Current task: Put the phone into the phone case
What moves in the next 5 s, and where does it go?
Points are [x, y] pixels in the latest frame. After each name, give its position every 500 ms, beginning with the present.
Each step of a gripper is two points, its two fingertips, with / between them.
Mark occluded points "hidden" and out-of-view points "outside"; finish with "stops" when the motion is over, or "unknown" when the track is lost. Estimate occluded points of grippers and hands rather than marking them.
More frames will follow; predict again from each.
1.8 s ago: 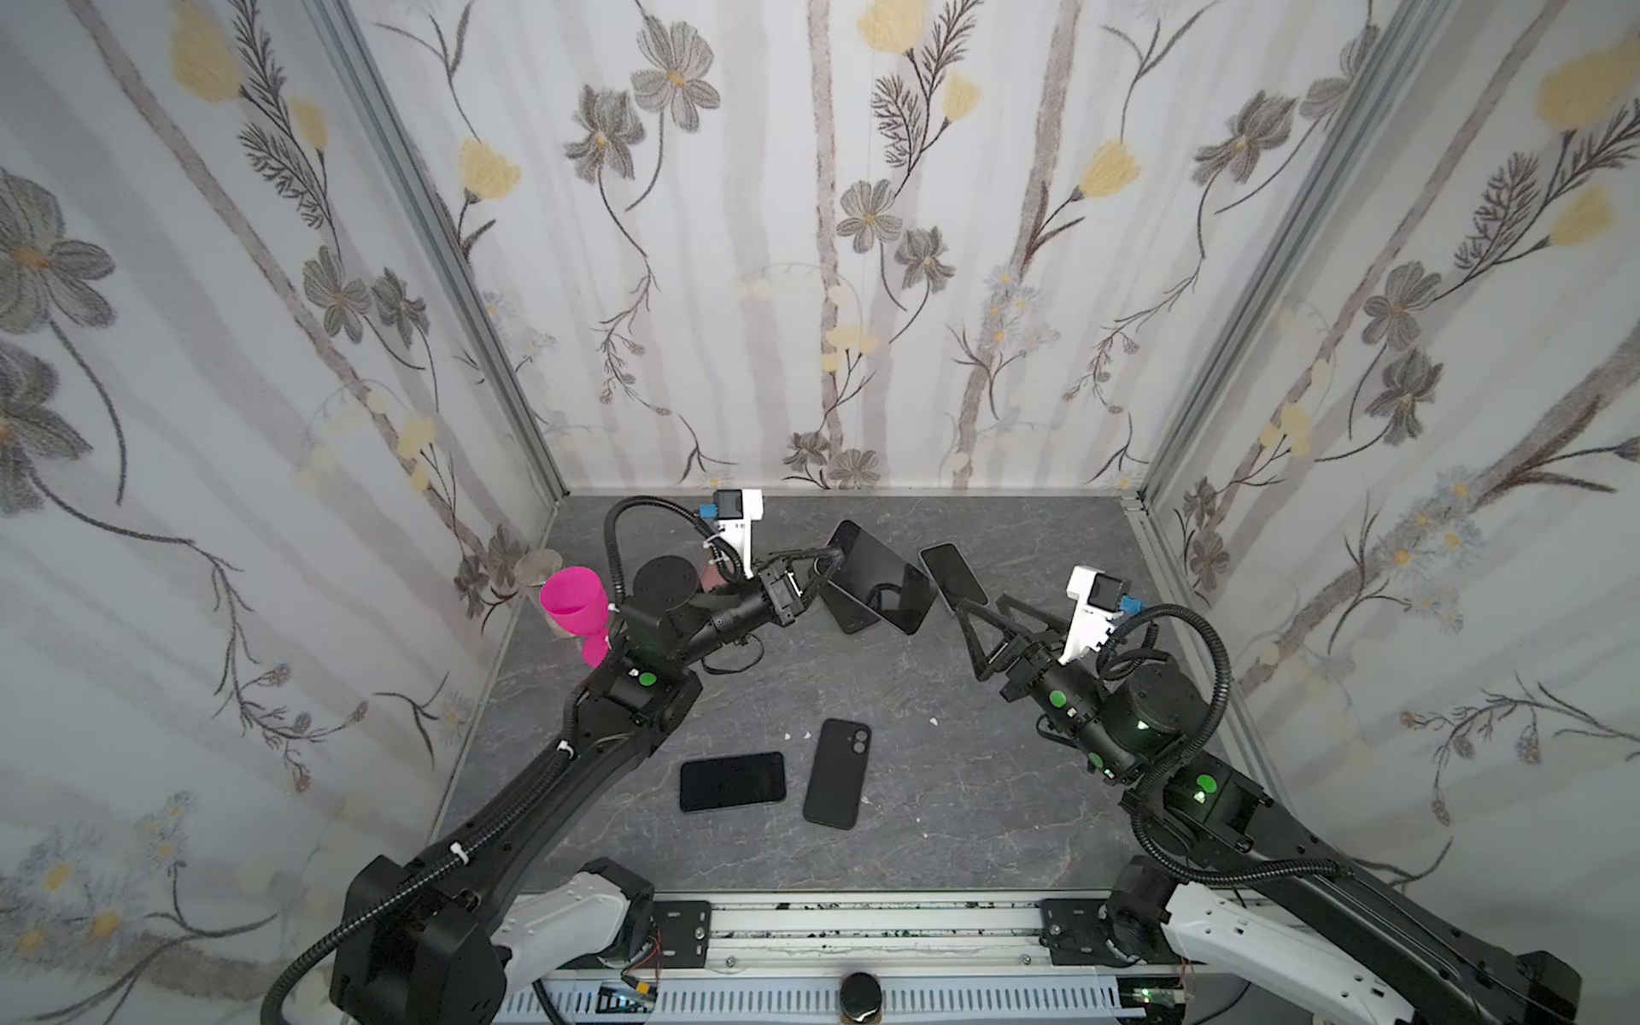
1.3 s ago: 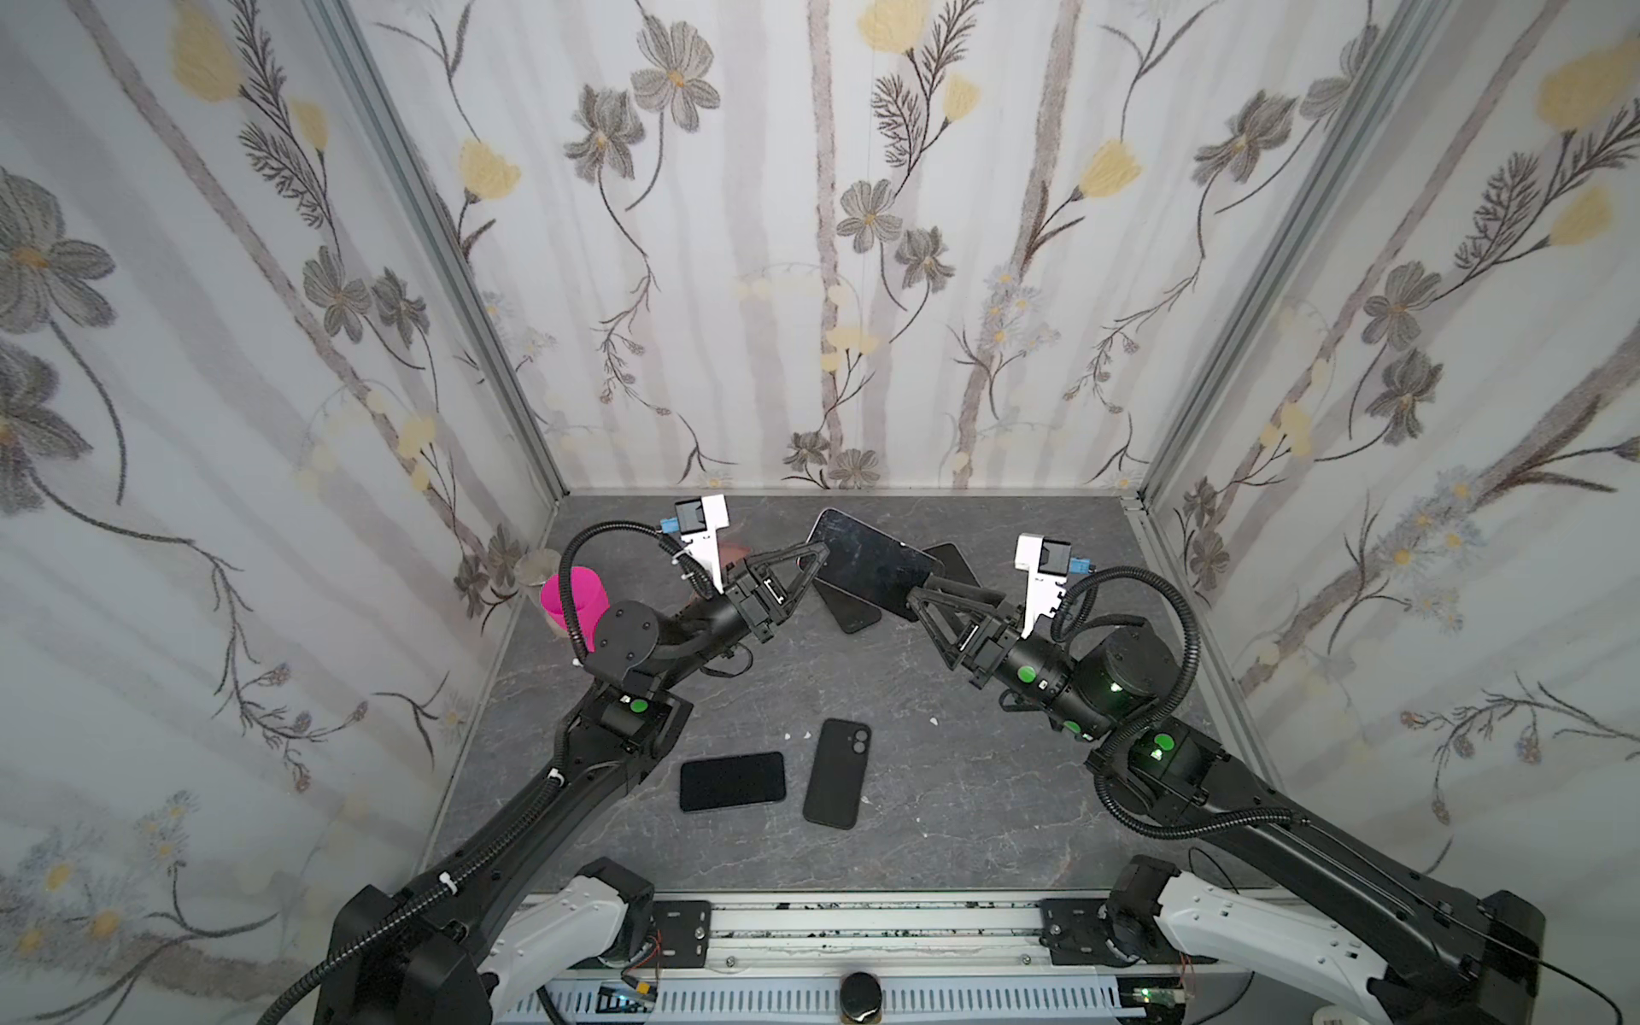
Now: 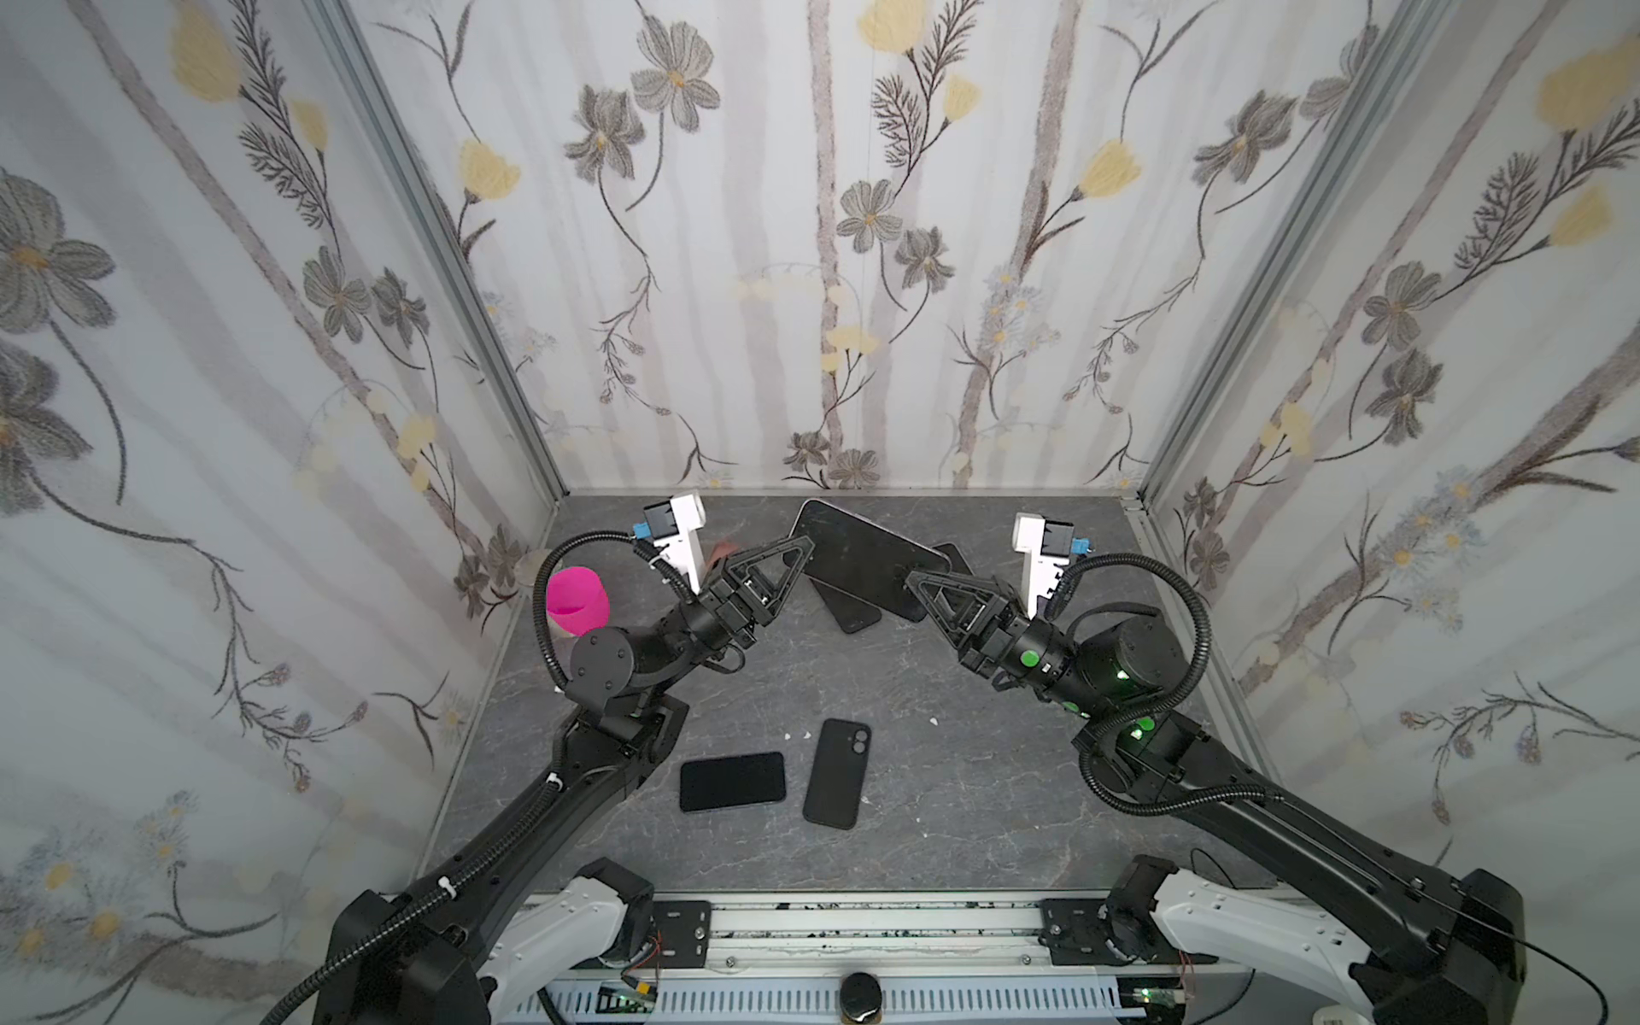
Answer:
black smartphone: [871, 561] [899, 559] [958, 563] [975, 582] [987, 591] [1022, 592] [1045, 595] [1049, 597] [1044, 597] [1037, 599] [1012, 603]
black phone case: [838, 771] [838, 771] [838, 771] [838, 771] [840, 773] [867, 764] [879, 756] [881, 753] [881, 755] [895, 737] [891, 727]
robot's left gripper: [808, 536]/[808, 537] [796, 533]/[809, 544] [817, 639]/[847, 646] [828, 793]/[862, 802] [834, 815]/[871, 822] [890, 803]/[923, 802] [927, 708]/[957, 701] [888, 665]/[915, 684] [868, 701]/[884, 716] [864, 708]/[865, 708] [834, 724]/[835, 724]
robot's right gripper: [907, 578]/[907, 577] [931, 575]/[932, 574] [995, 580]/[996, 580] [1002, 602]/[1004, 603] [1012, 610]/[1013, 610] [1047, 615]/[1048, 615] [1074, 620]/[1075, 621] [1066, 622]/[1068, 623] [1067, 620]/[1069, 621] [1058, 620]/[1060, 620] [1033, 619]/[1035, 619]

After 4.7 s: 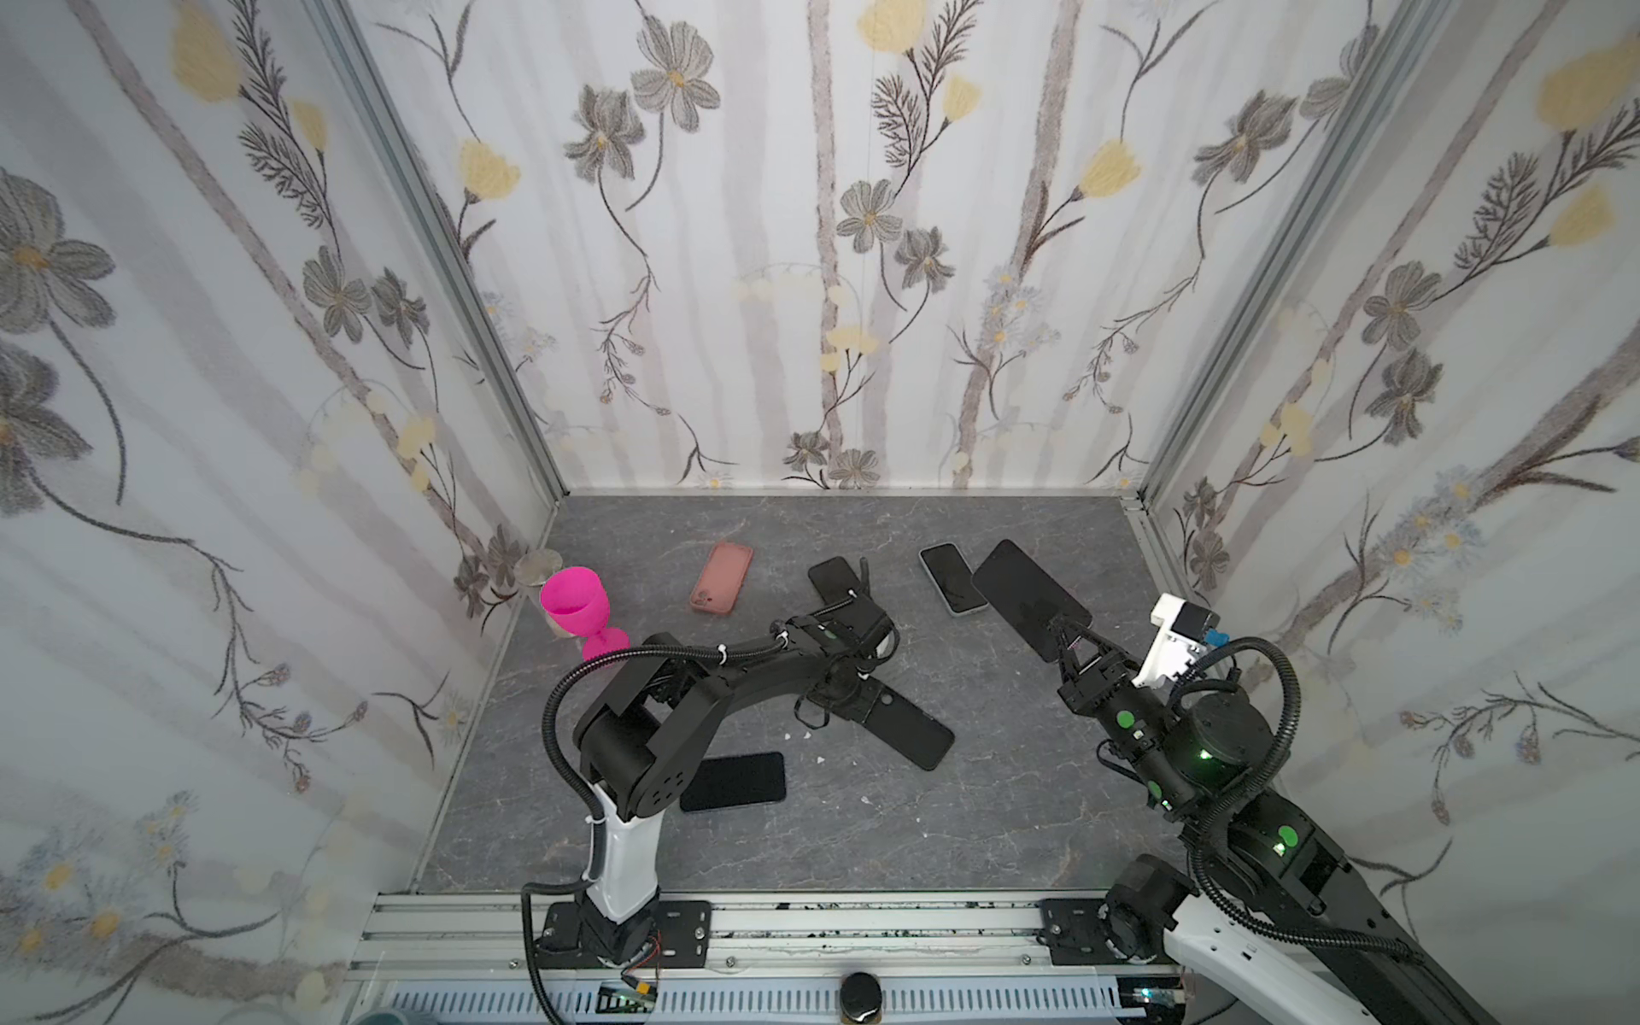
black smartphone: [1033, 600] [995, 616] [950, 668] [910, 712] [897, 717] [887, 723] [887, 725] [881, 720] [887, 728] stops
robot's left gripper: [852, 709]/[854, 710] [827, 735]/[846, 736] [815, 690]/[835, 686] [827, 684]/[846, 681] [831, 698]/[848, 694] [834, 711]/[850, 707] [842, 716]/[857, 712] [837, 708]/[853, 704] [840, 715]/[855, 712] stops
robot's right gripper: [1053, 619]/[1055, 619] [1017, 620]/[1019, 621] [966, 682]/[969, 683] [928, 713]/[930, 715] [917, 719]/[918, 721] [911, 726]/[913, 727] [911, 727]/[912, 729] [904, 722]/[906, 724] [901, 722]/[916, 735] [911, 722]/[932, 736] [927, 733]/[948, 743]

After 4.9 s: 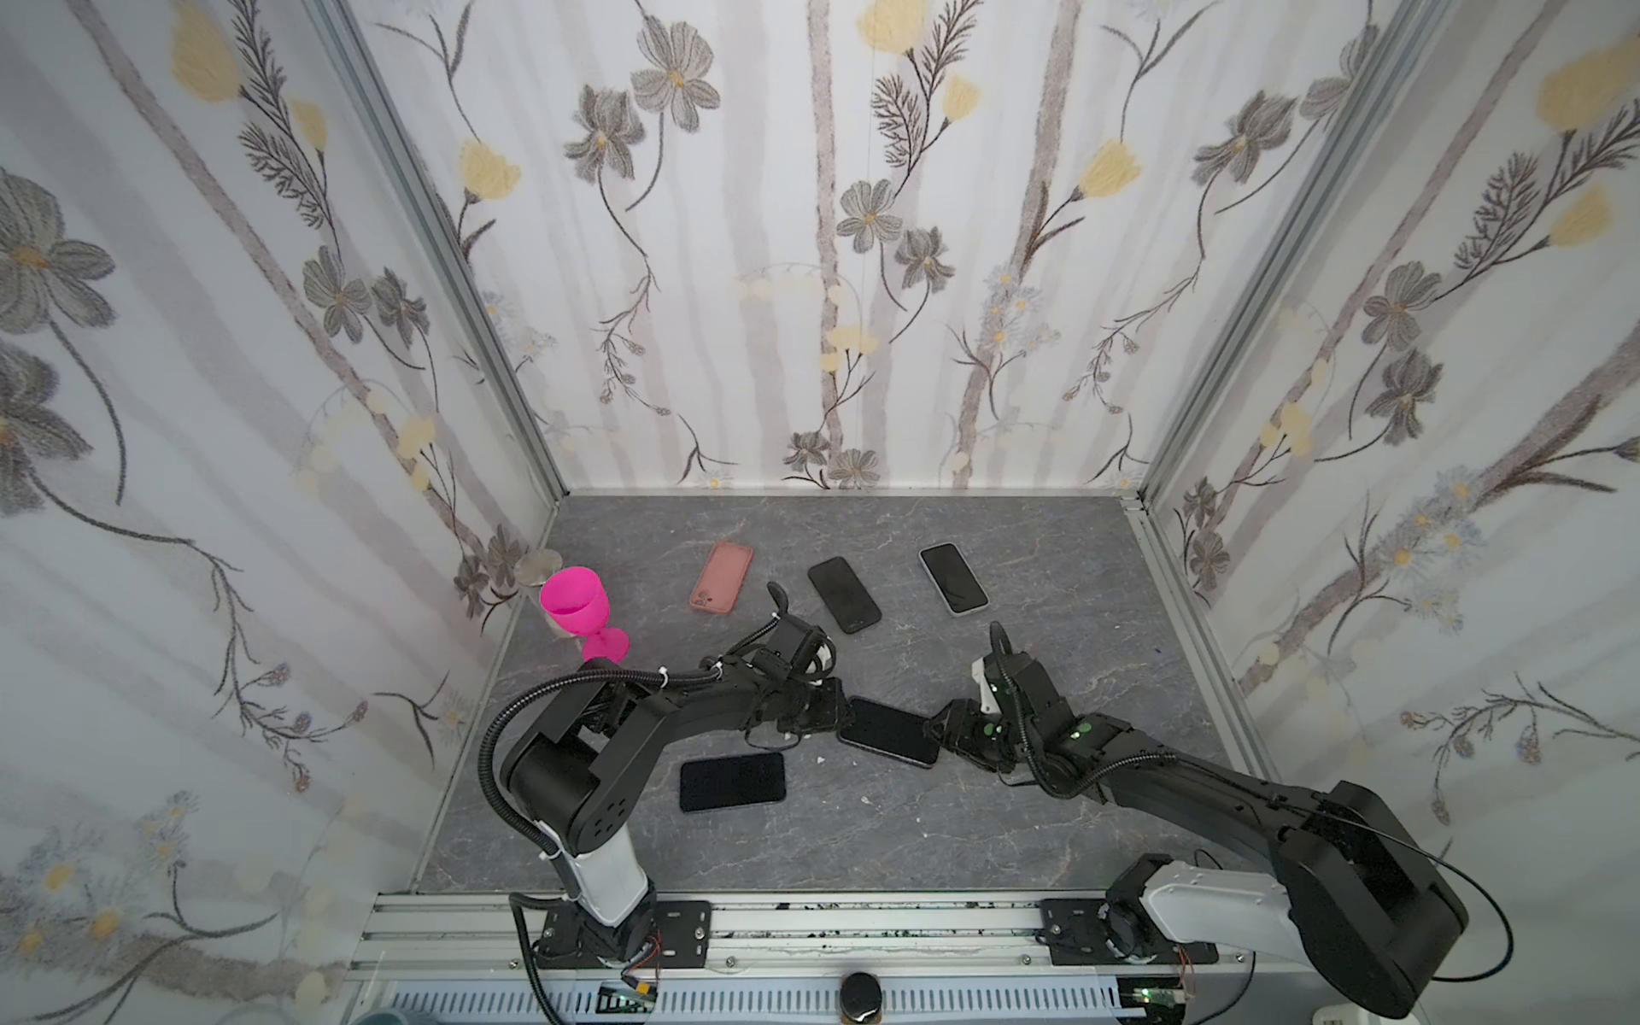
robot's right gripper: [925, 728]/[946, 740] [931, 754]/[943, 760] [928, 758]/[934, 760] [931, 755]/[940, 758] [937, 760]/[939, 760] [937, 763]/[939, 764] [936, 760]/[938, 760] [931, 709]/[940, 711] [940, 721]/[945, 722] stops

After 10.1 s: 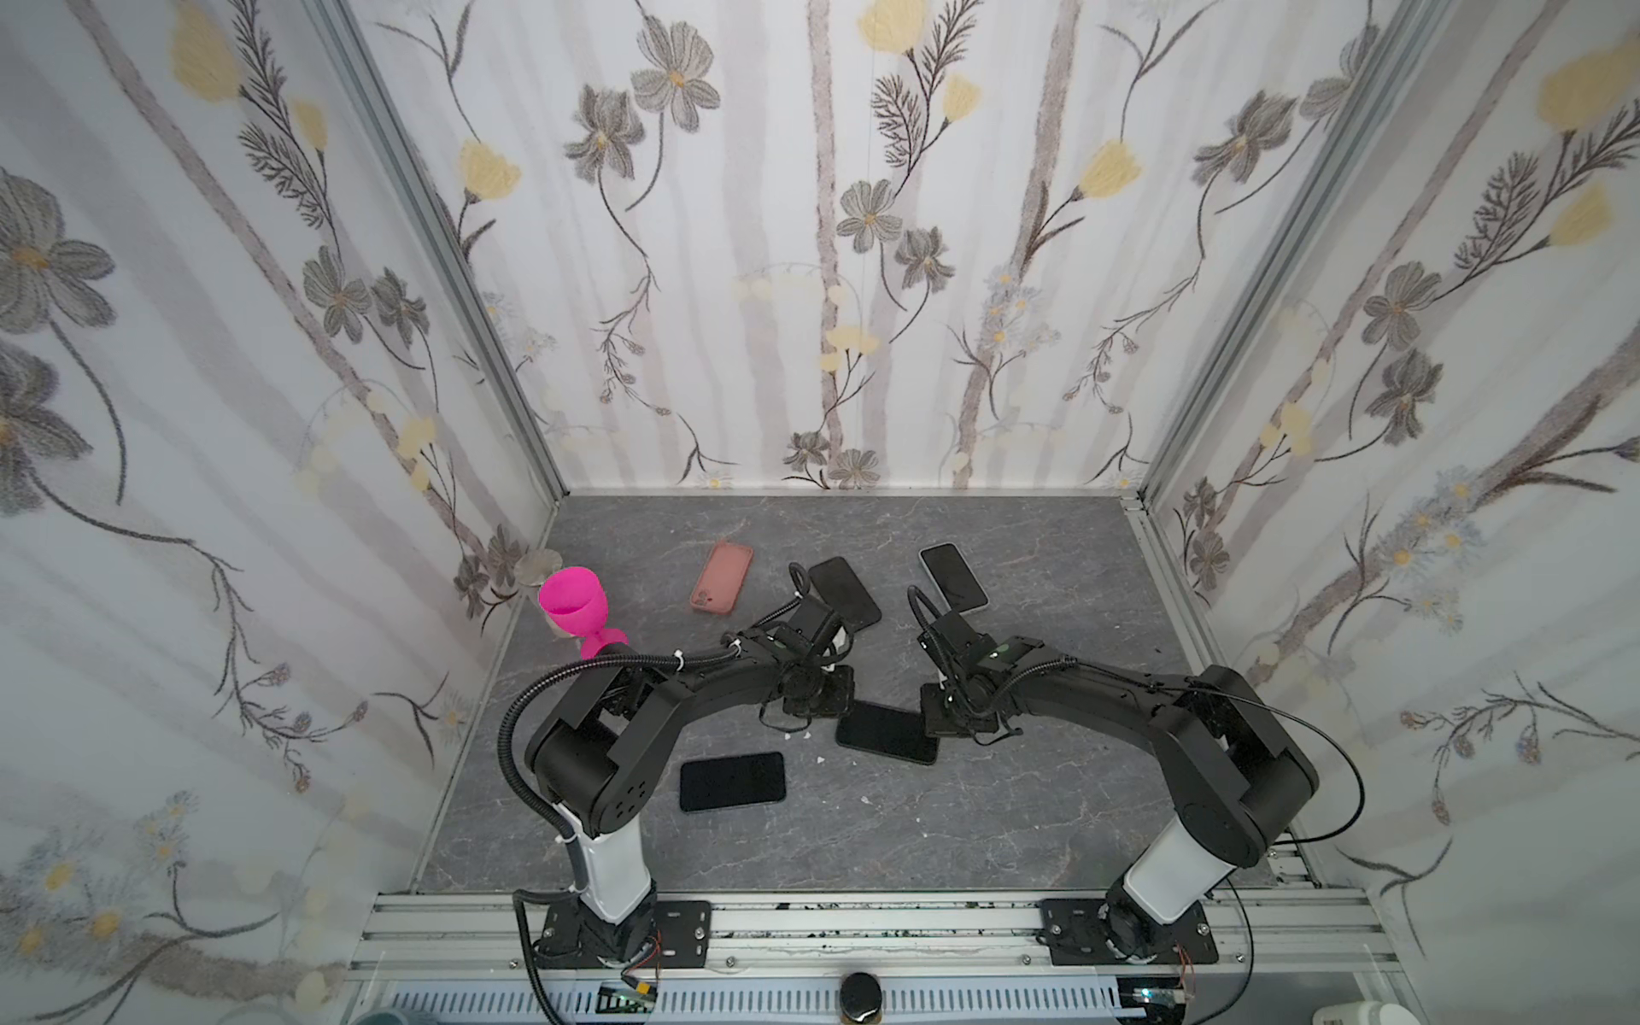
black smartphone: [889, 730] [889, 730] [889, 730] [902, 723] [915, 715] [928, 707] [985, 689] [1042, 670] stops
black phone case: [889, 730] [889, 730] [889, 730] [902, 723] [915, 715] [928, 707] [985, 689] [1042, 670] stops
robot's left gripper: [845, 707]/[853, 707] [837, 637]/[848, 637] [772, 634]/[814, 647] [768, 671]/[816, 704] [765, 672]/[814, 705] [762, 671]/[812, 703] [747, 664]/[802, 692] [730, 657]/[790, 680] [721, 626]/[774, 635] [729, 584]/[760, 582] [740, 583]/[751, 582]
robot's right gripper: [934, 727]/[939, 727] [903, 669]/[917, 663] [877, 718]/[913, 671] [880, 752]/[909, 701] [883, 754]/[906, 712] [917, 720]/[945, 696] [1003, 681]/[1040, 677] [1031, 668]/[1075, 671] [1041, 625]/[1097, 631] [1015, 639]/[1068, 641] [1017, 650]/[1071, 650]

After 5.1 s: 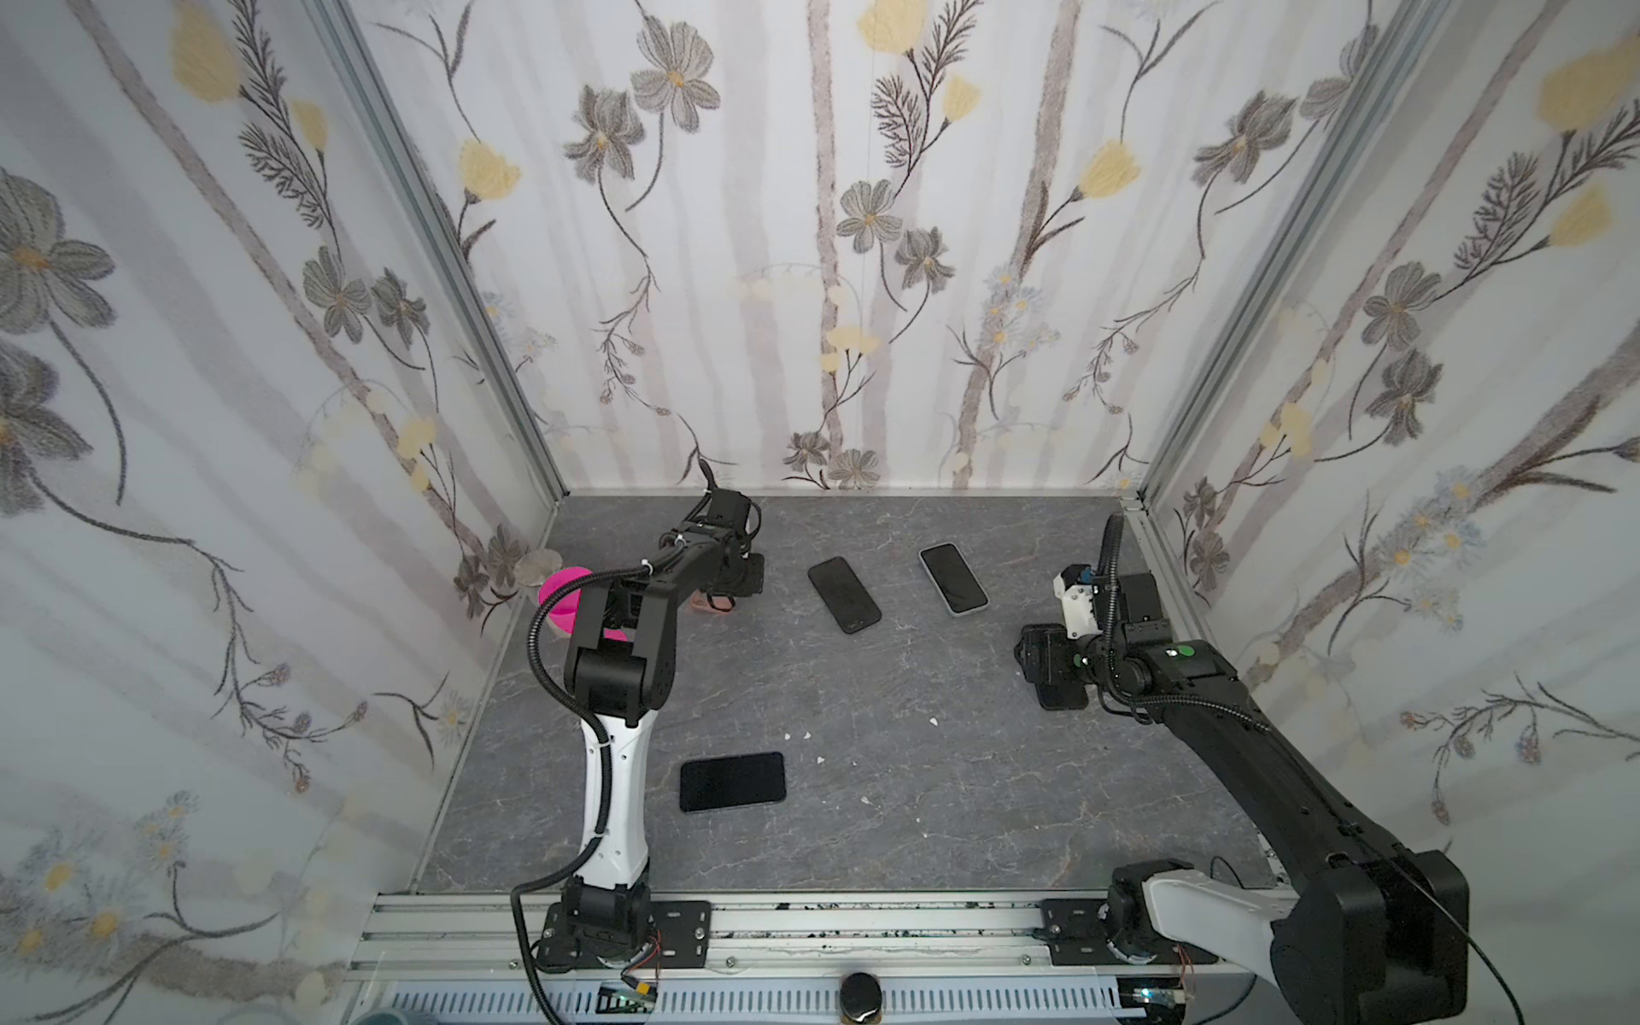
pink phone case: [723, 577] [734, 597] [783, 656] [828, 700] [830, 717] [830, 717] [830, 717] hidden hidden hidden hidden
robot's left gripper: [740, 585]/[749, 585] [751, 604]/[752, 604] [792, 669]/[793, 669] [830, 727]/[831, 729] [834, 720]/[842, 744] [752, 610]/[809, 641] [628, 649]/[687, 628] [626, 675]/[680, 651] stops
robot's right gripper: [1017, 651]/[1071, 651] [1021, 647]/[1076, 644] [1023, 646]/[1078, 640] [1025, 645]/[1080, 639] [1022, 641]/[1077, 634] [953, 651]/[1008, 616] [819, 755]/[839, 681] [750, 791]/[756, 719] [759, 817]/[761, 750] [746, 812]/[746, 757] [749, 800]/[749, 759]

